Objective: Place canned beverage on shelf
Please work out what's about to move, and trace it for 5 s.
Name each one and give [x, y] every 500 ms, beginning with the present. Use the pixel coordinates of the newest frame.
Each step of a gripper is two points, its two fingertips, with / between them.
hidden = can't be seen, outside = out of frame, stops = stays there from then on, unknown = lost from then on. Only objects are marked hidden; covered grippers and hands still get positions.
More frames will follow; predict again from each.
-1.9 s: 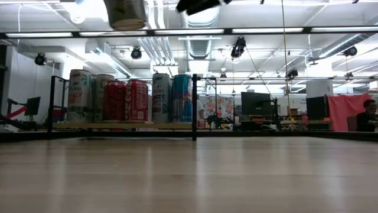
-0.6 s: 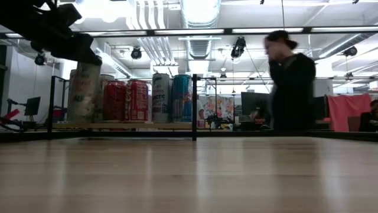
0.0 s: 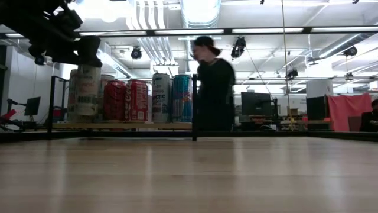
white and orange Celsius can: [89, 88] [92, 92] [93, 95] stops
robot's left gripper: [87, 61]/[100, 61] [89, 66]/[103, 68] [91, 70]/[106, 72] [90, 69]/[107, 71] [89, 67]/[107, 69] [89, 63]/[107, 66] [94, 52]/[111, 56] [90, 62]/[93, 63] [82, 70]/[83, 70] [89, 70]/[89, 70] [87, 72]/[87, 72]

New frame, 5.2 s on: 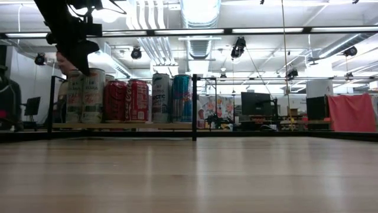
robot's left gripper: [87, 72]/[87, 72] [88, 71]/[88, 71] [98, 64]/[98, 64] [101, 26]/[101, 26] outside outside outside [93, 10]/[93, 10] [94, 1]/[94, 1] [96, 12]/[96, 12] [94, 11]/[94, 11]
robot's right gripper: outside outside outside outside/[188, 3] outside/[187, 3] outside outside outside [174, 11]/[185, 20] [172, 34]/[183, 39] [207, 31]/[218, 36]

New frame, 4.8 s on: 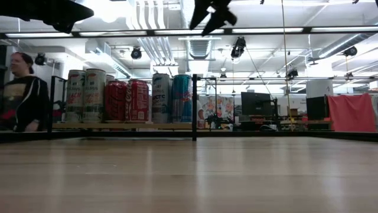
white and blue Celsius Arctic can: hidden hidden hidden hidden hidden hidden hidden [288, 43] [206, 56] [176, 50] [157, 39]
robot's left gripper: [95, 12]/[95, 12] [94, 10]/[94, 10] outside outside outside outside outside outside [136, 19]/[132, 12] [152, 52]/[143, 35] [165, 66]/[161, 56]
robot's right gripper: [188, 31]/[198, 36] [236, 32]/[247, 39] [291, 11]/[302, 24] [371, 13]/outside outside outside outside [291, 26]/[297, 40] [217, 45]/[208, 43] [188, 44]/[178, 38] [170, 35]/[161, 29]

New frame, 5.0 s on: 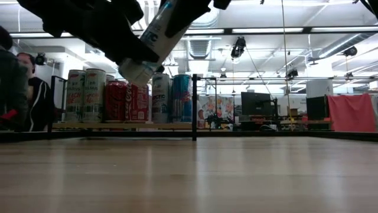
white and blue Celsius Arctic can: [157, 39] [151, 34] [141, 28] [120, 11] [110, 5] [109, 7] [115, 5] [118, 5] [129, 15] [158, 40] [158, 74]
robot's left gripper: [165, 66]/[161, 56] [164, 62]/[164, 57] [149, 50]/[152, 45] [136, 20]/[135, 8] [127, 12]/[126, 2] [126, 19]/[127, 12] [129, 15]/[132, 8] [134, 15]/[138, 7] [133, 16]/[138, 4] [118, 19]/[123, 12] [106, 11]/[113, 7]
robot's right gripper: [170, 35]/[161, 29] [166, 34]/[157, 26] [172, 8]/[171, 6] outside outside/[144, 3] outside outside outside outside [146, 14]/[156, 22] [147, 51]/[157, 56]

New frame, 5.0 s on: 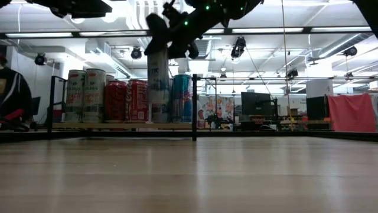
white and blue Celsius Arctic can: [158, 74] [159, 82] [159, 86] [159, 90] [159, 93] stops
robot's left gripper: [106, 11]/[113, 7] [101, 9]/[108, 7] [99, 9]/[106, 7] [99, 10]/[106, 7] [99, 10]/[107, 7] [99, 10]/[107, 7] [99, 11]/[106, 8] [103, 12]/[108, 12] stops
robot's right gripper: [147, 51]/[157, 56] [150, 60]/[161, 64] [147, 68]/[160, 71] [148, 71]/[160, 74] [147, 73]/[161, 76] [146, 72]/[162, 75] [148, 56]/[162, 58] [159, 50]/[163, 51] [169, 70]/[169, 70] [166, 68]/[166, 68] [163, 62]/[163, 62]

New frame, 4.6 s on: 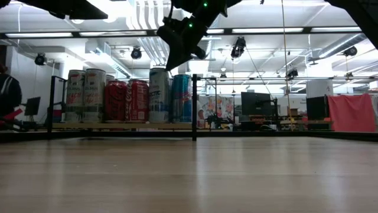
robot's left gripper: [104, 14]/[108, 14] [104, 14]/[108, 14] [104, 14]/[108, 14] [104, 14]/[108, 14] [105, 14]/[108, 14] [104, 15]/[108, 16] [77, 7]/[70, 2] [70, 15]/[70, 15] [70, 17]/[70, 17] [87, 28]/[87, 28] [93, 42]/[93, 42]
robot's right gripper: [167, 69]/[167, 69] [160, 59]/[160, 59] [153, 62]/[154, 62] [151, 68]/[152, 68] [151, 69]/[151, 69] [148, 52]/[148, 52] [174, 41]/[174, 41] [227, 35]/[227, 35] [258, 41]/[258, 41] [284, 52]/[284, 52] [288, 61]/[287, 61]

